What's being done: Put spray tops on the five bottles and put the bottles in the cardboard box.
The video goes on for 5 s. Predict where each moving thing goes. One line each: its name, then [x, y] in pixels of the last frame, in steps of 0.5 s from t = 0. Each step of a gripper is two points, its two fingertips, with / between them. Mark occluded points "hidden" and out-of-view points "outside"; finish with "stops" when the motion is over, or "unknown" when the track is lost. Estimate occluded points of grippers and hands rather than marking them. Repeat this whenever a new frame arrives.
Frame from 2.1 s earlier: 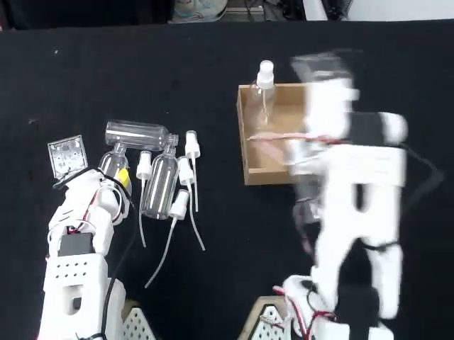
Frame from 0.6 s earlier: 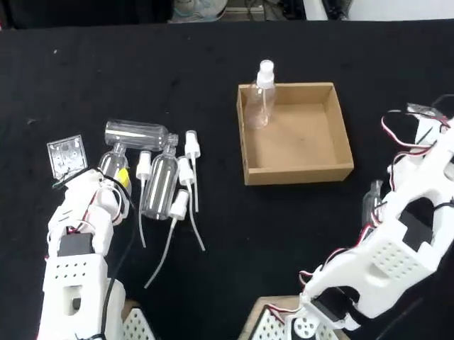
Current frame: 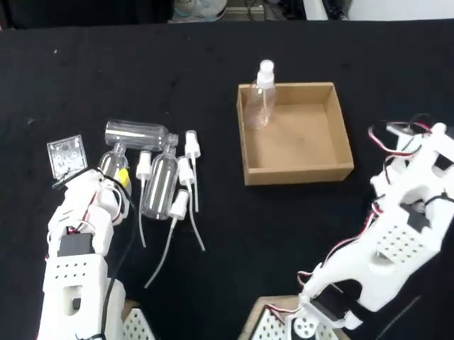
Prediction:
clear plastic bottle: hidden hidden hidden hidden hidden [410, 201] [421, 193] [418, 166] [415, 144] [413, 143] [410, 144]
right gripper: [379, 198]/[411, 211] [386, 196]/[417, 207] [393, 193]/[423, 203] [399, 192]/[427, 200] [399, 194]/[428, 201] [399, 194]/[427, 201] [409, 183]/[436, 190] [404, 154]/[431, 165] [400, 131]/[427, 144] [400, 129]/[426, 144] [398, 130]/[424, 146]

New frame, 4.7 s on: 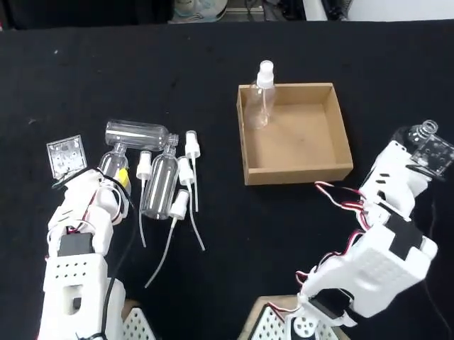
clear plastic bottle: [411, 142] [409, 144] [409, 149] [413, 160] [421, 174] [420, 169] [419, 165] [418, 161] [419, 157] [420, 152] [354, 150]
right gripper: [400, 129]/[426, 145] [397, 131]/[423, 147] [395, 135]/[423, 152] [392, 150]/[428, 171] [397, 147]/[445, 186] [400, 142]/[446, 179] [402, 136]/[447, 173] [404, 131]/[448, 167] [405, 131]/[444, 158] [406, 132]/[440, 150] [339, 141]/[369, 144]

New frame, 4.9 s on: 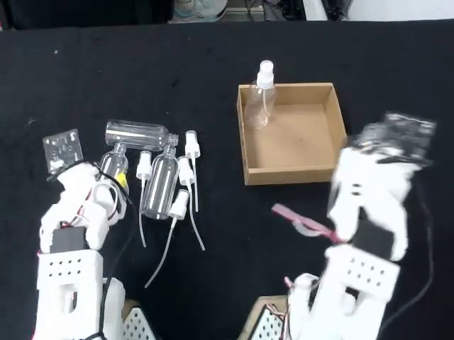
clear plastic bottle: [372, 145] [283, 167] [229, 181] [228, 183] [228, 183] [223, 182] [199, 178] [184, 176] stops
white spray top with tube: [143, 186] [143, 186] [143, 186] [143, 186] [141, 187] [132, 178] [95, 125] [89, 91] [127, 90] [149, 98] [158, 113]
white spray top with tube: [189, 191] [189, 191] [189, 191] [191, 191] [198, 191] stops
left gripper: [114, 174]/[122, 172] [114, 167]/[126, 166] [119, 158]/[138, 157] [129, 154]/[156, 151] [131, 165]/[158, 161] [129, 154]/[147, 151] [87, 101]/[106, 97] [71, 64]/[98, 59] [100, 60]/[139, 57] [129, 65]/[165, 70] [141, 76]/[175, 83]
right gripper: [357, 135]/[387, 141] [266, 166]/[293, 158] [211, 185]/[236, 169] [210, 186]/[236, 170] [210, 186]/[236, 170] [205, 184]/[230, 168] [177, 174]/[203, 158] [161, 169]/[187, 152] stops

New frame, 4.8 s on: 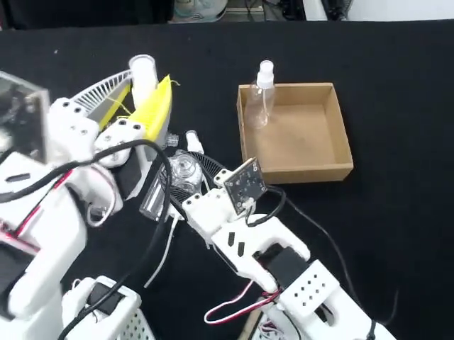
white spray top with tube: [152, 103] [167, 128] [182, 153] [188, 163] [188, 163] [188, 163] [187, 163] [186, 164] [184, 164] [186, 163] [194, 162]
left gripper: [135, 69]/[169, 75] [150, 86]/[185, 95] [164, 104]/[201, 116] [174, 110]/[210, 122] [144, 117]/[179, 124] [158, 123]/[193, 134] [181, 124]/[216, 139] [180, 124]/[214, 139] [179, 123]/[212, 139] [161, 122]/[192, 132] [120, 117]/[151, 121]
right gripper: [161, 169]/[187, 152] [161, 169]/[187, 152] [161, 169]/[187, 152] [161, 169]/[187, 152] [161, 169]/[187, 152] [161, 169]/[187, 152] [161, 169]/[187, 152] [160, 169]/[187, 152] [160, 170]/[186, 153] [160, 170]/[187, 153] [169, 170]/[198, 153]

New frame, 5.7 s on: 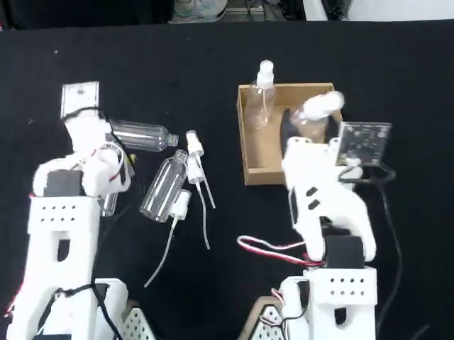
clear plastic bottle: [309, 129] [329, 109] [316, 98] [309, 100] [301, 102] stops
white spray top with tube: [317, 114] [336, 94] [323, 84] [315, 86] [307, 87] stops
left gripper: [118, 156]/[133, 157] [126, 167]/[137, 166] [136, 171]/[145, 171] stops
right gripper: [287, 110]/[328, 113] [313, 91]/[345, 97] [301, 83]/[332, 88] [294, 84]/[325, 89] [288, 85]/[318, 90] [282, 86]/[312, 90] [282, 85]/[312, 89] [282, 85]/[312, 89] [282, 86]/[312, 90] [282, 87]/[314, 92] [284, 86]/[319, 92]

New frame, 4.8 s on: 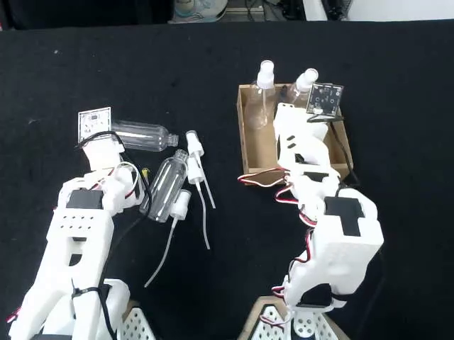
clear plastic bottle: [297, 102] [300, 103] [302, 105] [303, 105] [304, 106] [312, 108] [312, 110] [312, 110] [311, 111] [309, 111] [307, 110]
white spray top with tube: [303, 87] [306, 88] [308, 90] [309, 91] [310, 92] [319, 93] [319, 95] [319, 95] [318, 96] [316, 95] [315, 93]
right gripper: [284, 86]/[317, 92] [286, 90]/[322, 95] [287, 93]/[326, 98] [288, 96]/[327, 100] [289, 100]/[328, 104] [299, 113]/[334, 115] [299, 123]/[333, 124] [304, 133]/[334, 133] [308, 140]/[334, 140] [305, 136]/[330, 136] [304, 132]/[329, 132]

